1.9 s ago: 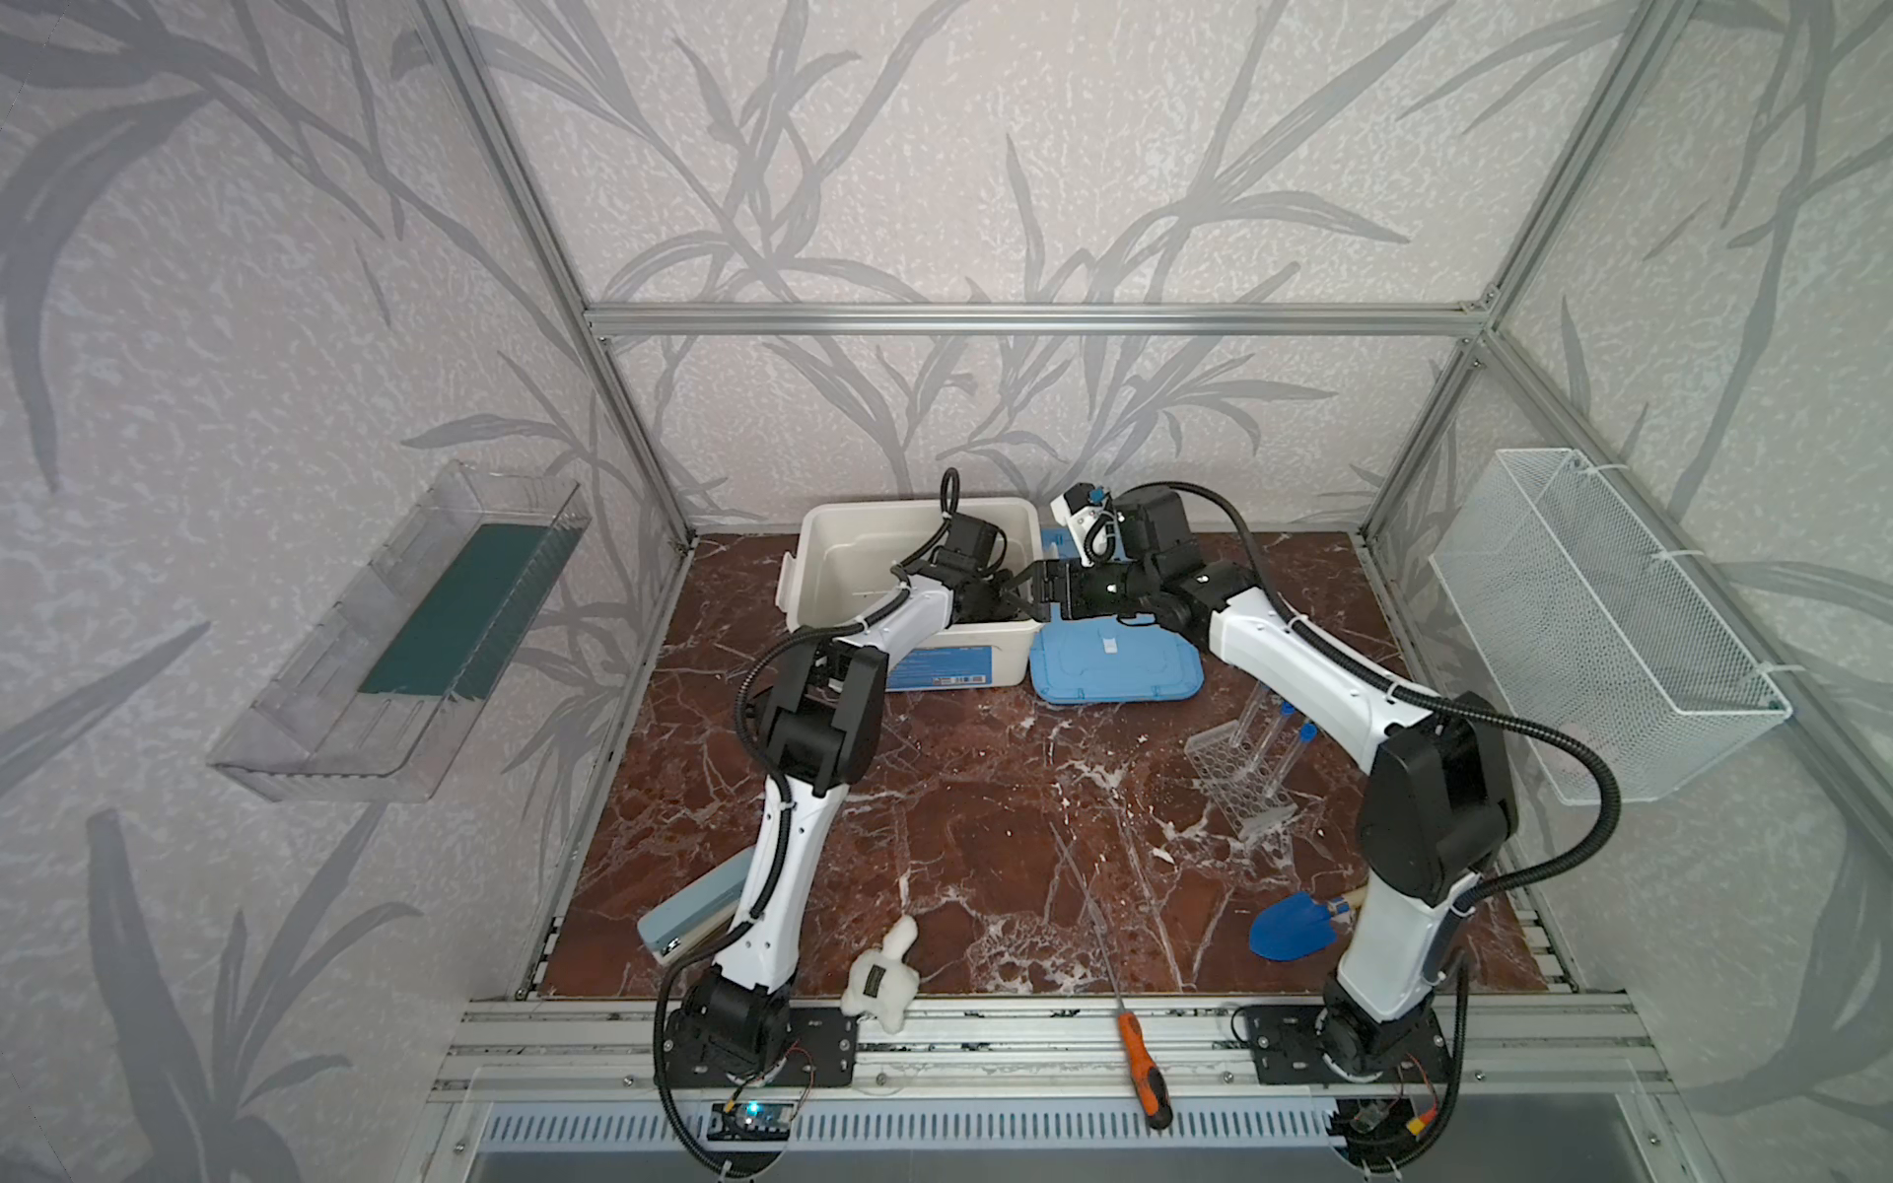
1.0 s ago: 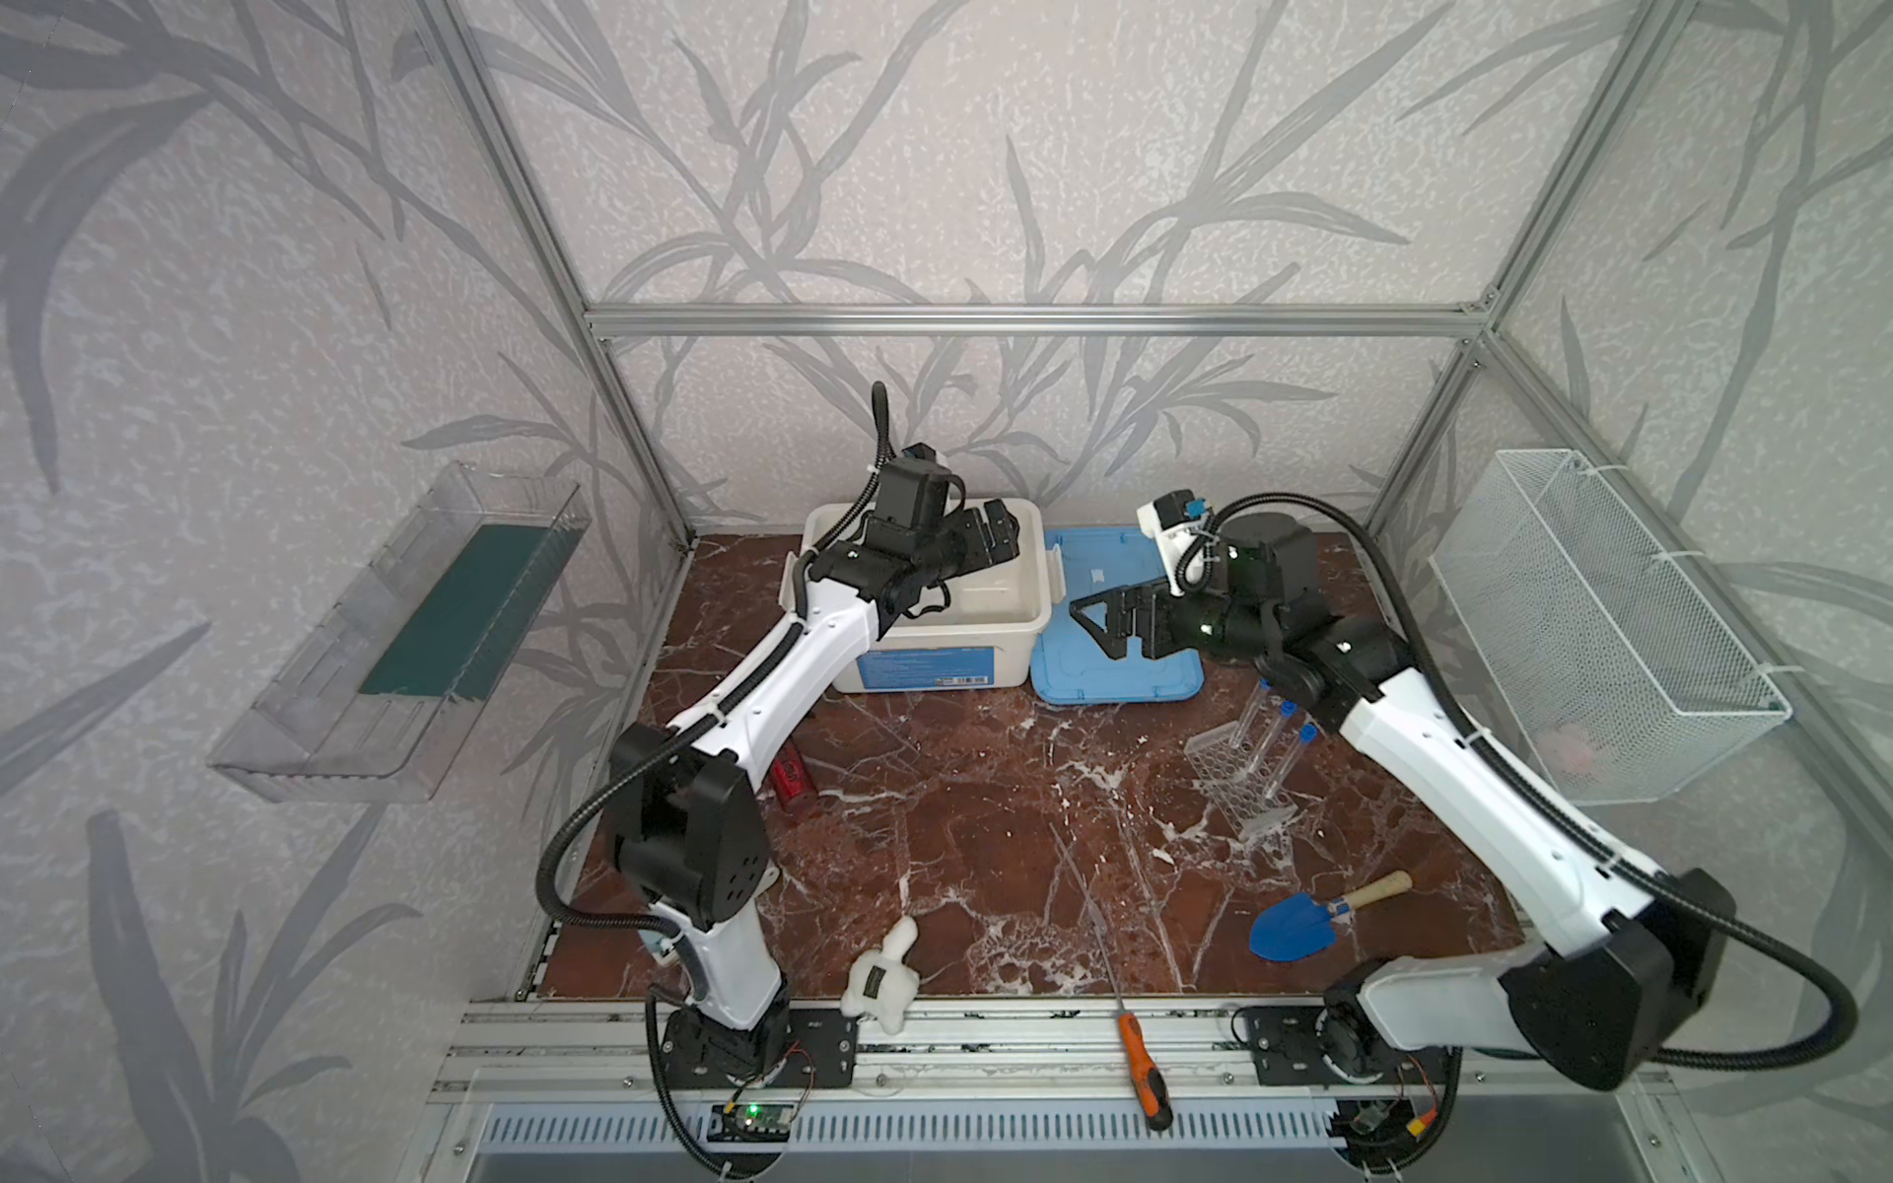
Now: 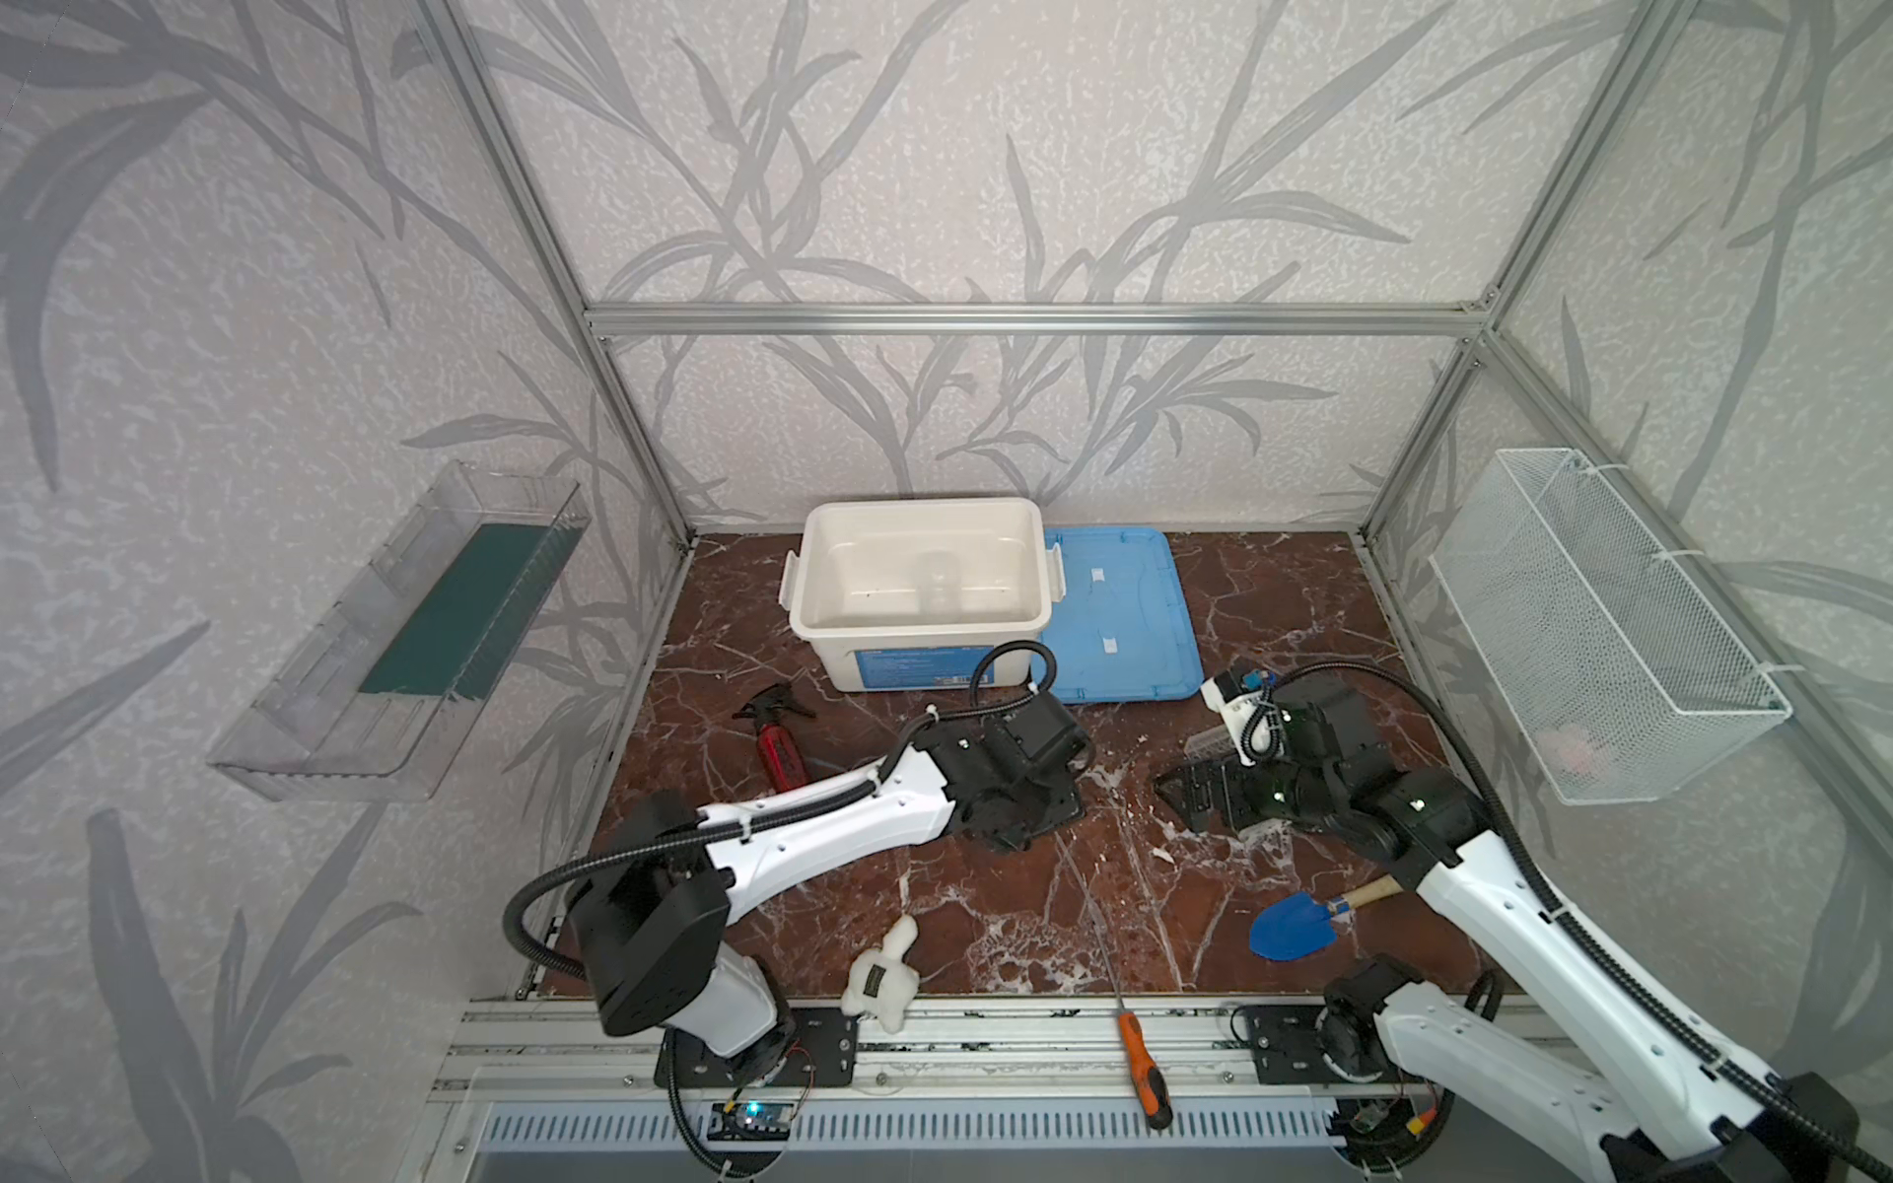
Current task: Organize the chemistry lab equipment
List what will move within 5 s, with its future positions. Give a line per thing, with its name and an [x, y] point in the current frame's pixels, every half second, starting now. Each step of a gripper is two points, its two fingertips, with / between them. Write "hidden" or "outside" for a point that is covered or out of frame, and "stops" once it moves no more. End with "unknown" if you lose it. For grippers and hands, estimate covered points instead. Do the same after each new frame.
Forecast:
robot's left gripper: [1031, 827]/[1074, 806] [1075, 896]/[1105, 879] [1083, 909]/[1103, 897] [1090, 909]/[1097, 905] [1090, 907]/[1092, 906] [1081, 898]/[1104, 885] [1095, 903]/[1114, 892] [1104, 906]/[1111, 901] [1105, 896]/[1107, 894] [1052, 768]/[1053, 767] [999, 603]/[1001, 602]
robot's right gripper: [1155, 787]/[1219, 767] [1160, 800]/[1223, 784] [1160, 801]/[1222, 787] [1164, 798]/[1227, 784] [1169, 794]/[1234, 780] [1169, 794]/[1234, 780] [1181, 786]/[1248, 773] [1186, 785]/[1255, 771] [1188, 783]/[1257, 770] [1159, 739]/[1222, 719] [1088, 629]/[1146, 607]

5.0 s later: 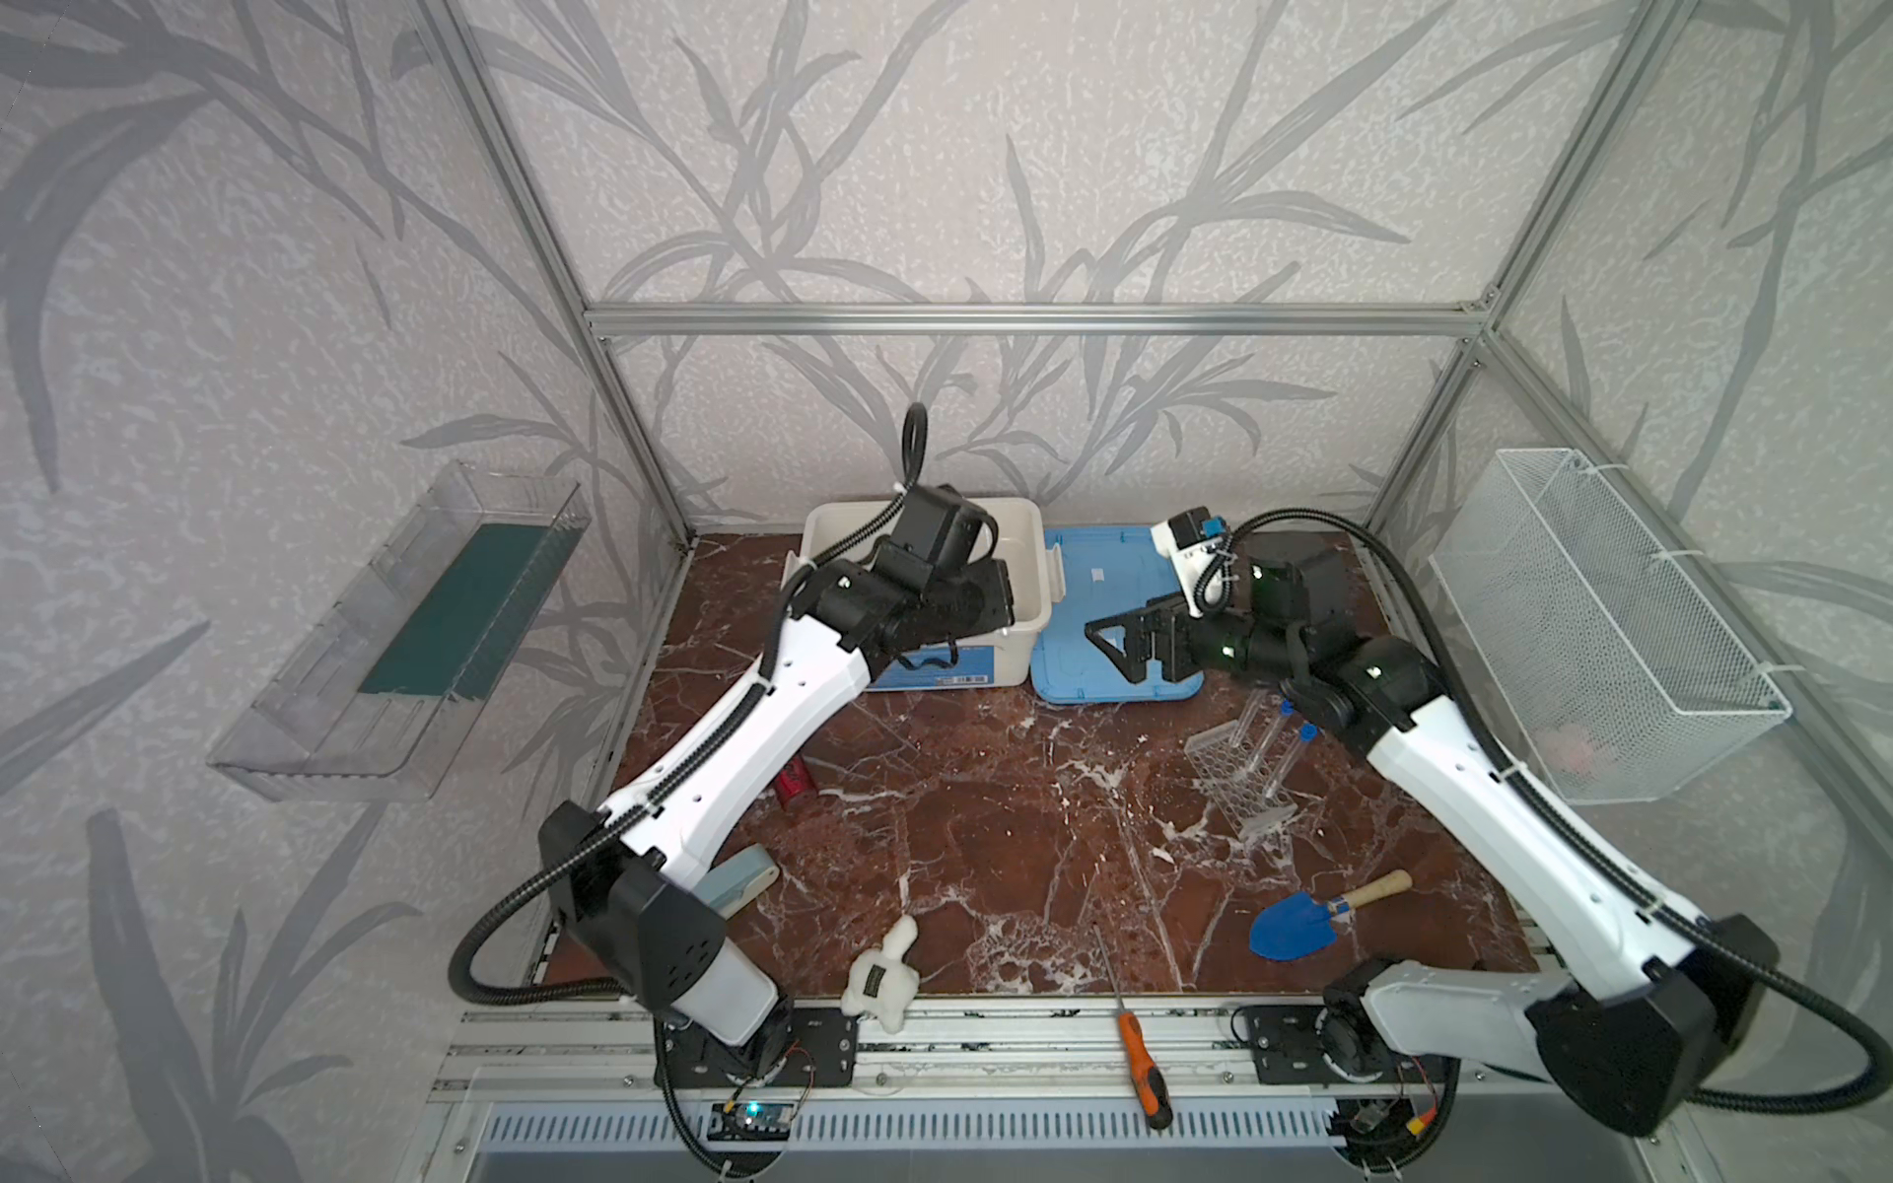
robot's left gripper: [999, 602]/[1001, 602] [995, 541]/[997, 541] [1007, 587]/[1008, 586] [1019, 611]/[1020, 611] [1020, 634]/[1021, 634] [995, 635]/[1028, 627] [962, 580]/[1027, 566] [969, 587]/[1036, 569] [1040, 664]/[1103, 652] [1062, 682]/[1125, 669] [1065, 689]/[1127, 675]
robot's right gripper: [1088, 629]/[1146, 607] [1028, 565]/[1079, 556] [1014, 578]/[1063, 573] [1014, 578]/[1060, 571] [1015, 580]/[1060, 571] [1018, 584]/[1065, 572] [1058, 568]/[1115, 557] [1148, 562]/[1218, 560] [1168, 616]/[1221, 617] [1173, 616]/[1198, 616] [1177, 632]/[1191, 632]

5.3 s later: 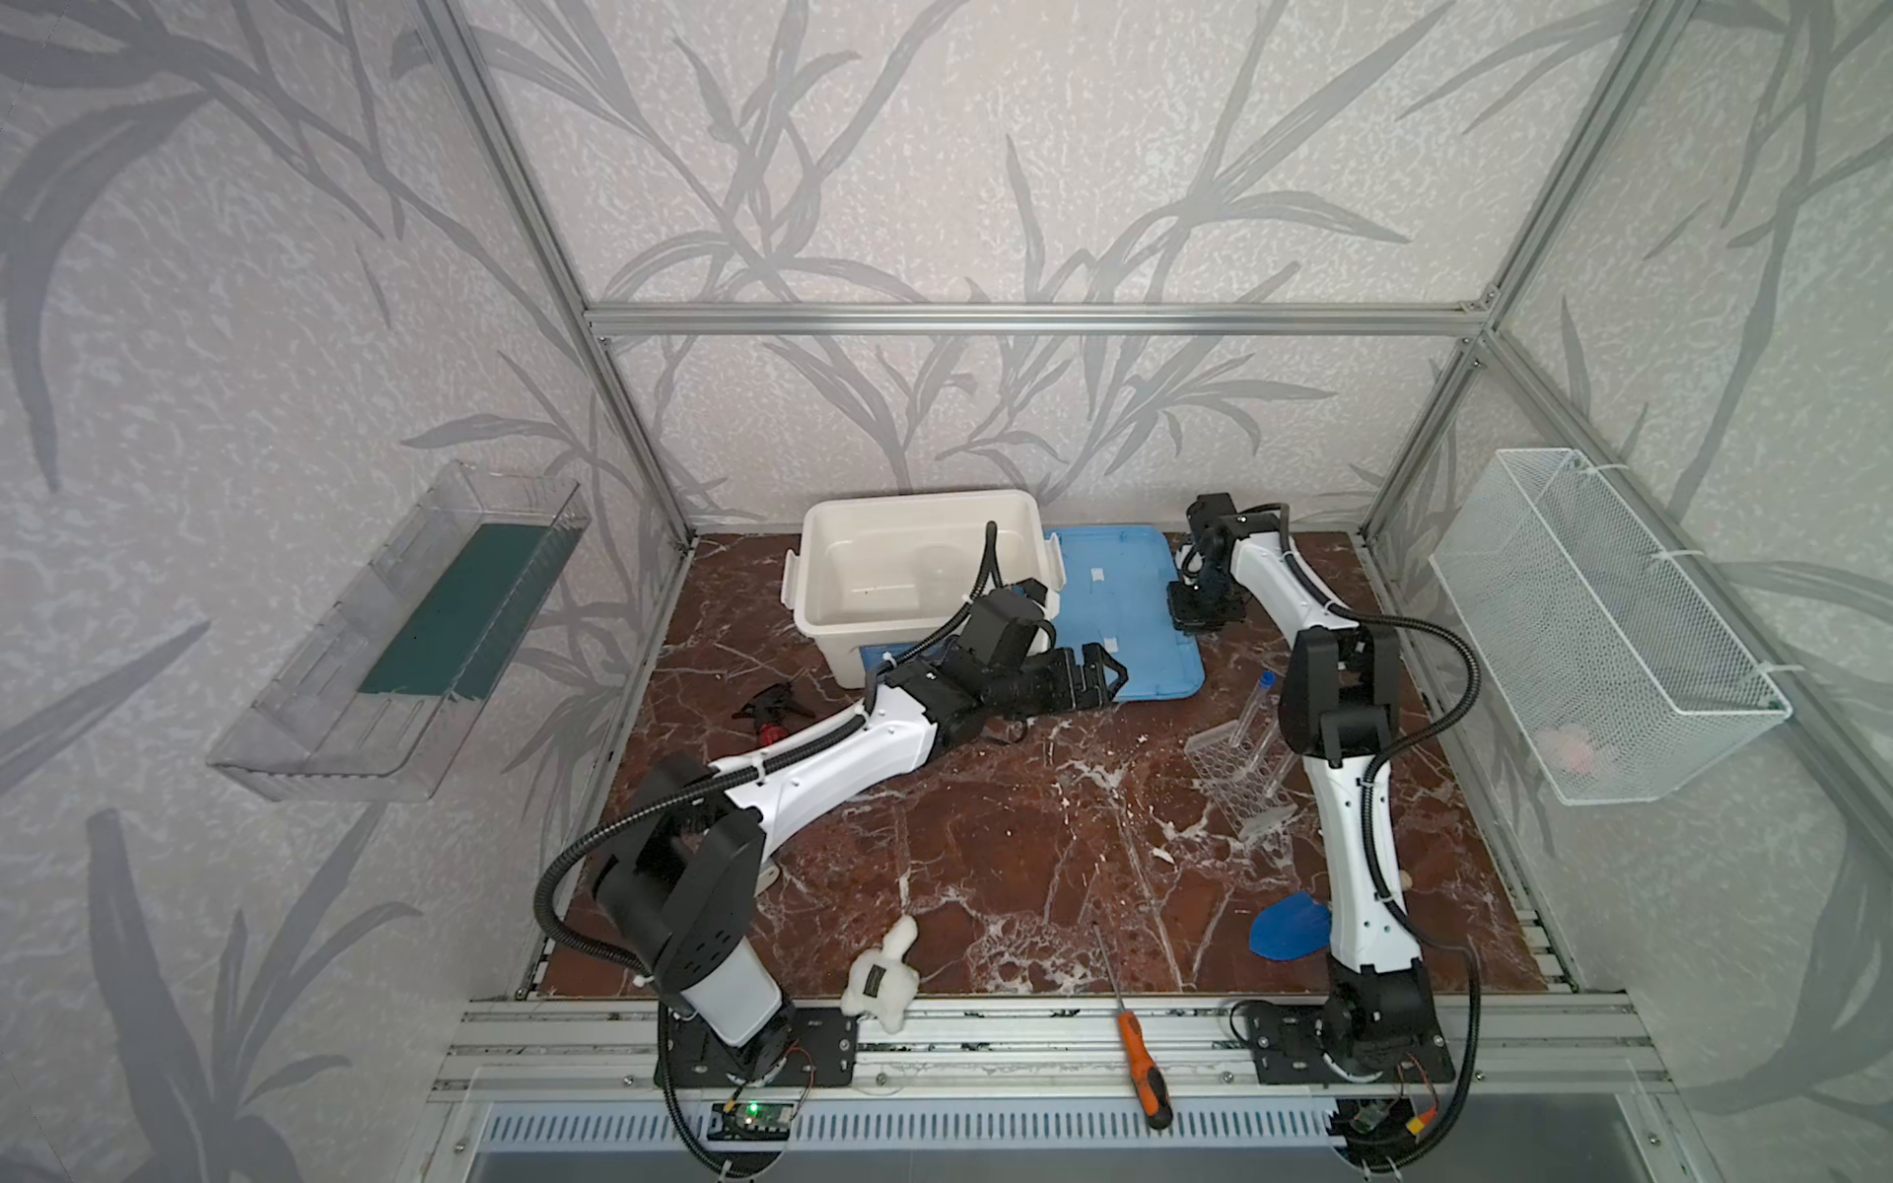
blue plastic lid: [1115, 615] [1127, 609] [1148, 567] [1168, 524] [1189, 482] [1167, 496] [1167, 486] [1154, 509] [1164, 501] [1135, 504] [1129, 568]
robot's left gripper: [1065, 690]/[1126, 676] [1056, 682]/[1119, 669] [1050, 684]/[1112, 673] [1046, 657]/[1104, 655] [1049, 632]/[1106, 633] [1060, 632]/[1111, 638] [1064, 632]/[1117, 643] [1071, 588]/[1109, 591] [1077, 578]/[1089, 578] [1052, 571]/[1063, 575] [1033, 630]/[1044, 639]
robot's right gripper: [1183, 631]/[1189, 631] [1196, 621]/[1200, 621] [1247, 578]/[1251, 578] [1314, 555]/[1318, 556] [1288, 557]/[1292, 559] [1262, 571]/[1265, 572] [1258, 561]/[1261, 562] [1247, 578]/[1250, 579] [1237, 585]/[1240, 587] [1214, 537]/[1257, 571] [1263, 467]/[1291, 510]

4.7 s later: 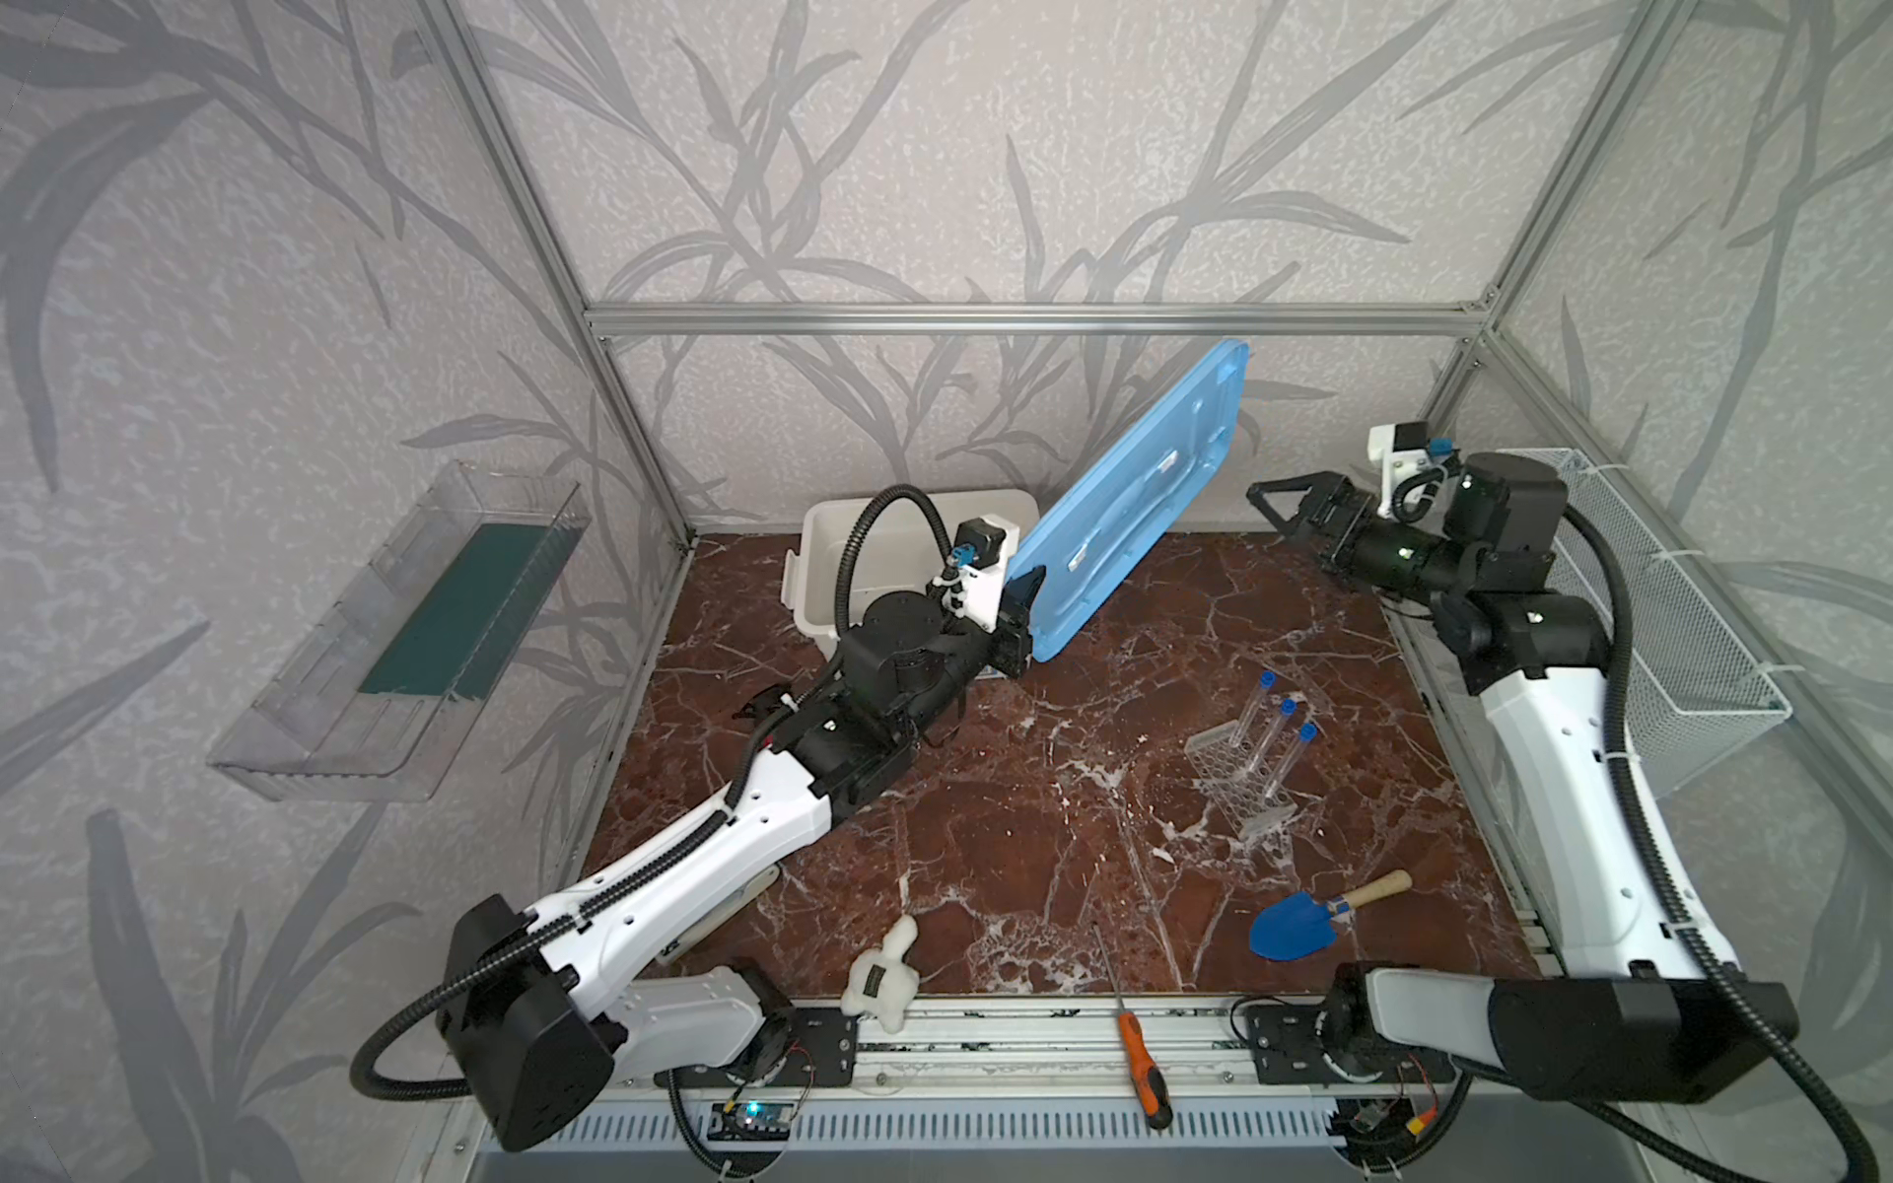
blue plastic lid: [1124, 506] [1131, 599] [1109, 625] [1101, 635] [1089, 641] [1105, 625] [1073, 591] [1038, 556] [1000, 537] [966, 541] [950, 555]
robot's left gripper: [1031, 565]/[1044, 572] [1054, 670]/[1063, 681] [1030, 678]/[1039, 689] [1035, 700]/[1044, 710] [1042, 719]/[1071, 753] [1047, 724]/[1104, 789] [1044, 714]/[1112, 778] [909, 578]/[981, 581] [836, 576]/[901, 555] [789, 577]/[853, 556] [793, 575]/[853, 554]
robot's right gripper: [1249, 491]/[1284, 529] [1253, 479]/[1283, 524] [1221, 531]/[1255, 573] [1201, 551]/[1214, 573] [1194, 557]/[1199, 570] [1203, 525]/[1205, 537] [1229, 457]/[1227, 468] [1179, 437]/[1177, 447] [1109, 474]/[1109, 484] [1076, 489]/[1077, 499] [1052, 518]/[1059, 535]

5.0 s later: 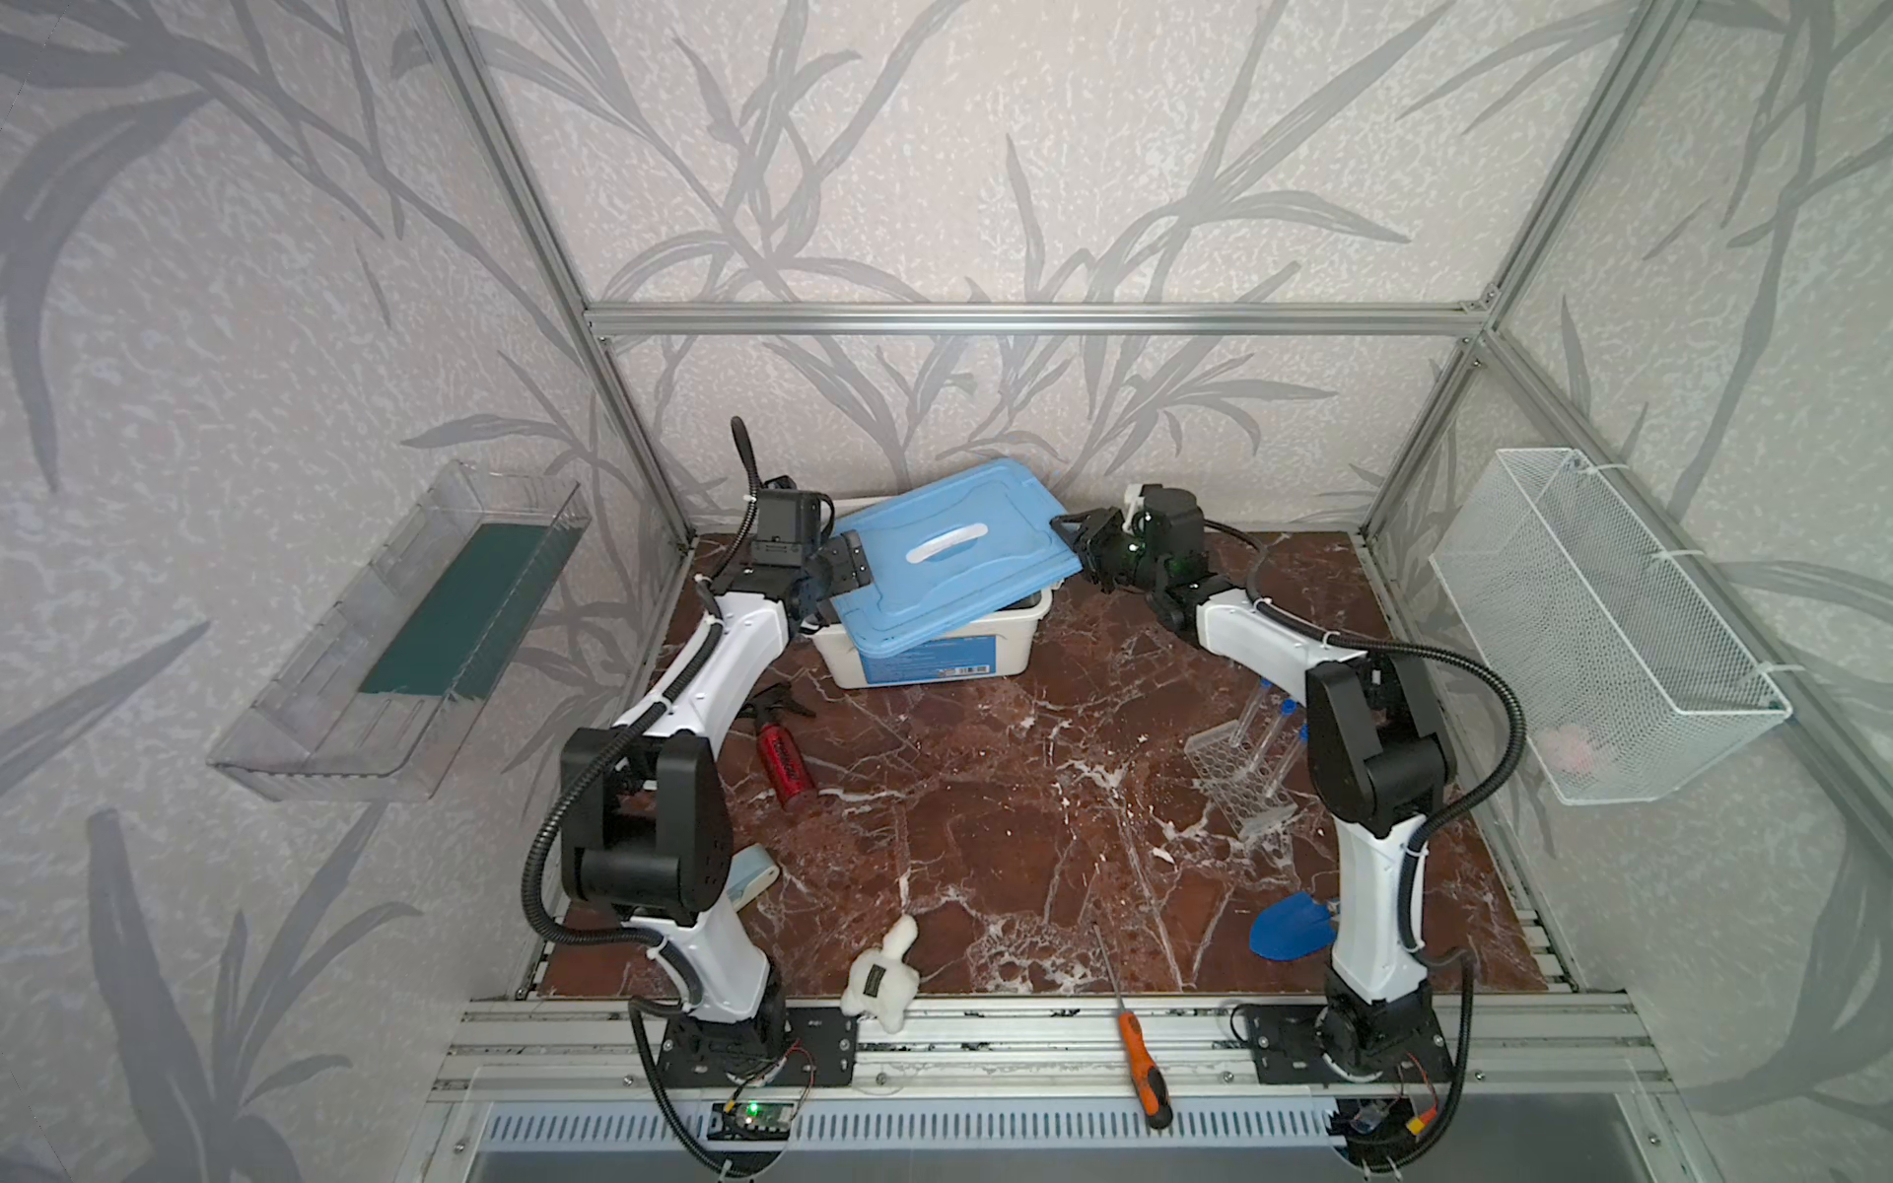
robot's left gripper: [794, 575]/[853, 555] [791, 576]/[850, 556] [795, 567]/[849, 547] [798, 566]/[849, 548] [804, 551]/[851, 534] [788, 547]/[830, 533] [802, 547]/[836, 534] [830, 547]/[866, 534] [808, 533]/[864, 516] [799, 584]/[856, 558] [816, 578]/[857, 556]
robot's right gripper: [1050, 520]/[1058, 538] [1031, 538]/[1057, 562] [1028, 559]/[1080, 575] [1005, 580]/[1062, 584] [996, 601]/[1056, 604] [981, 617]/[1040, 619] [989, 641]/[1045, 645] [1056, 568]/[1112, 581] [1050, 571]/[1090, 578] [1040, 578]/[1072, 583] [1040, 578]/[1070, 583]

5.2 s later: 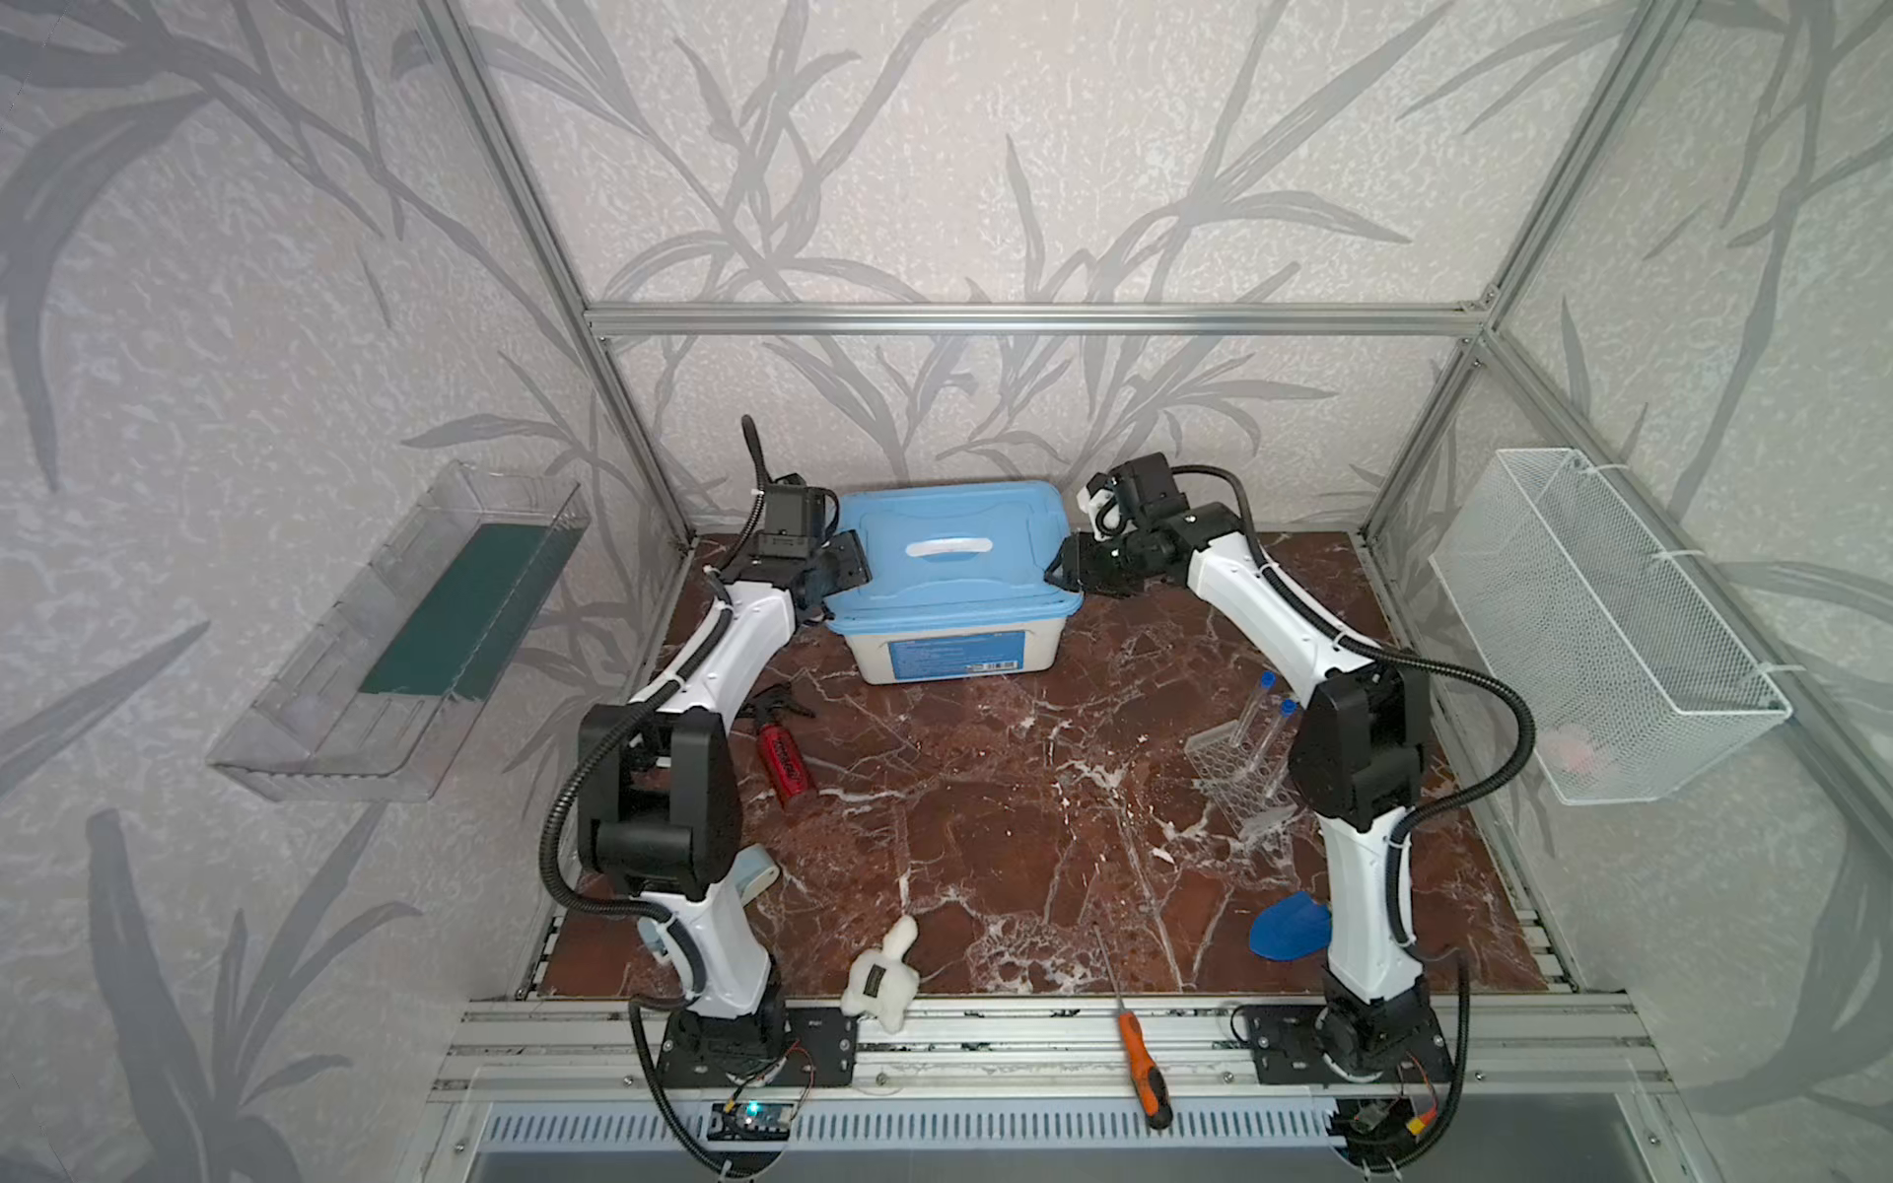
robot's left gripper: [820, 570]/[863, 556] [842, 560]/[872, 557] [847, 560]/[876, 556] [847, 559]/[875, 554] [849, 558]/[877, 553] [848, 558]/[876, 554] [847, 559]/[894, 549] [814, 555]/[878, 540] [829, 690]/[892, 679] [781, 715]/[848, 707] [724, 709]/[800, 691]
robot's right gripper: [1042, 578]/[1072, 583] [1046, 577]/[1075, 582] [1052, 547]/[1099, 568] [1042, 547]/[1082, 571] [1044, 557]/[1083, 565] [1037, 565]/[1079, 562] [1037, 562]/[1097, 556] [1102, 580]/[1174, 571] [1141, 748]/[1202, 729] [1163, 744]/[1225, 722] [1194, 706]/[1261, 693]

